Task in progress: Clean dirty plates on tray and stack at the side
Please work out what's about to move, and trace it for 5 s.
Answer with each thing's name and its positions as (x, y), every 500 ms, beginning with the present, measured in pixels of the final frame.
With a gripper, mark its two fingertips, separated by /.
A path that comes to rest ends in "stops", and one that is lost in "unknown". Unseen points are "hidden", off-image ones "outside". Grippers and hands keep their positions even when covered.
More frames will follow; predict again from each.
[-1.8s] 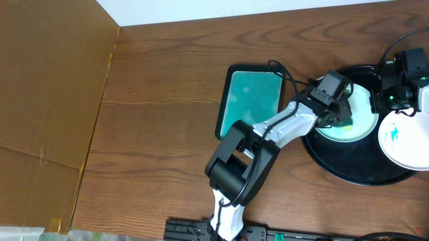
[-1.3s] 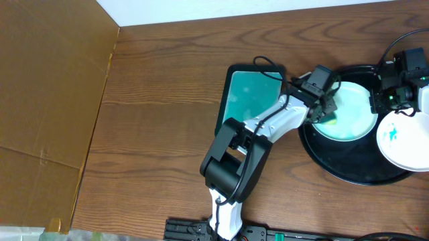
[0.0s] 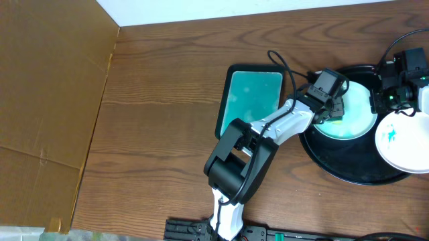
green and yellow sponge: (333, 108) (323, 98) (337, 86) (332, 95) (306, 78) (280, 74) (241, 83) (233, 85) stops
mint green plate: (343, 110) (342, 107) (342, 107) (342, 107) (341, 107) (344, 102) (361, 80) (371, 74) (370, 70) (368, 68) hidden
left gripper: (329, 106)/(339, 109) (320, 96)/(330, 100) (330, 84)/(340, 88) (327, 94)/(337, 97) (300, 75)/(311, 78) (273, 72)/(284, 74) (234, 81)/(245, 81) (227, 83)/(237, 83) stops
right gripper: (371, 100)/(373, 107) (370, 100)/(372, 107) (370, 100)/(372, 107) (370, 100)/(372, 107) (370, 100)/(372, 107) (364, 90)/(368, 98) (367, 66)/(372, 74) (369, 54)/(374, 62) (375, 59)/(380, 68) (379, 65)/(385, 73) outside

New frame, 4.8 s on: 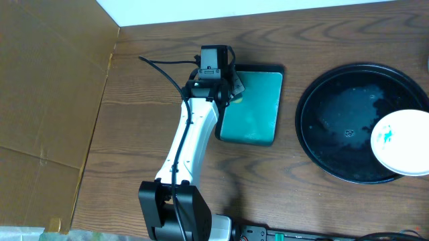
white plate: (409, 143) (409, 143) (409, 143) (409, 143) (407, 142) (406, 142) (395, 139) (389, 137) (389, 137) (388, 137) (378, 135)
right gripper: outside outside outside outside outside (419, 145)/(422, 151) (422, 146)/(424, 152) (420, 143)/(424, 150) (415, 137)/(419, 145) (410, 137)/(414, 145) (406, 139)/(410, 146)

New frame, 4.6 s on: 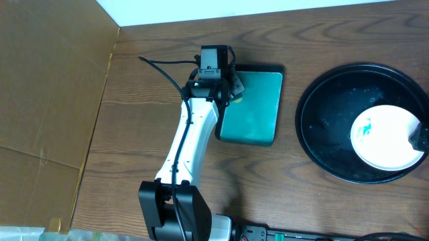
green and yellow sponge: (233, 85) (233, 85) (254, 80) (297, 80) (331, 90) (345, 105) (338, 111) (333, 101) (336, 99) (320, 102) (293, 85)
white plate: (387, 137) (375, 135) (365, 117) (355, 112) (351, 114) (351, 116) (349, 115) (346, 115) (347, 115) (347, 115) (350, 112)
left gripper: (227, 83)/(237, 83) (227, 83)/(237, 83) (247, 79)/(258, 80) (289, 78)/(300, 81) (324, 88)/(334, 91) (340, 102)/(350, 106) (334, 108)/(344, 112) (327, 98)/(337, 102) (330, 96)/(340, 100) (315, 99)/(325, 103) (288, 82)/(298, 85)
right gripper: (410, 138)/(414, 145) (406, 139)/(409, 146) (393, 125)/(397, 131) (383, 117)/(386, 124) (378, 116)/(381, 124) (376, 115)/(379, 123) (373, 115)/(376, 123) (372, 114)/(374, 123) (373, 114)/(375, 123) (373, 114)/(375, 123) (372, 111)/(374, 118)

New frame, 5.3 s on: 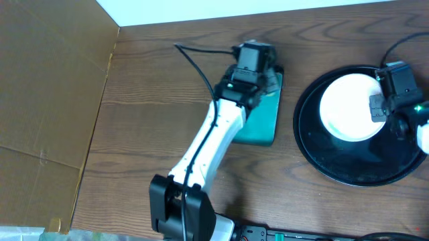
green and yellow sponge: (269, 77) (251, 97) (245, 102) stops
white plate: (353, 107) (363, 88) (365, 76) (360, 74) (353, 74) (381, 76) hidden hidden hidden hidden hidden
left gripper: (263, 75)/(274, 77) (247, 96)/(257, 97) (233, 94)/(255, 96) (219, 82)/(252, 86) (214, 82)/(248, 86) stops
right gripper: (371, 105)/(374, 112) (377, 83)/(382, 91) (375, 65)/(380, 73) (363, 56)/(368, 64) (358, 58)/(363, 66) (393, 79)/(398, 87) outside outside outside (420, 117)/(426, 120) (414, 129)/(423, 132)

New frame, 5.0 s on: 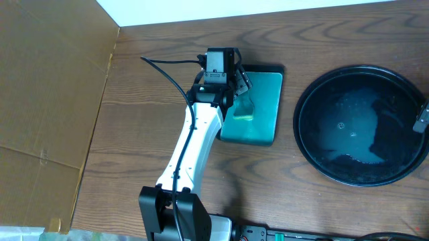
left gripper: (214, 85)/(247, 89) (214, 85)/(247, 89) (214, 85)/(247, 89) (214, 85)/(247, 89) (214, 85)/(247, 89) (214, 85)/(247, 89) (214, 85)/(247, 89) (215, 87)/(248, 91) (216, 100)/(247, 103) (210, 134)/(240, 137) (208, 132)/(237, 134)
right gripper: (414, 129)/(423, 132) (420, 124)/(426, 127) (424, 123)/(428, 128) (426, 131)/(428, 135) (428, 139)/(428, 143) (419, 138)/(428, 141) (416, 138)/(428, 141) stops

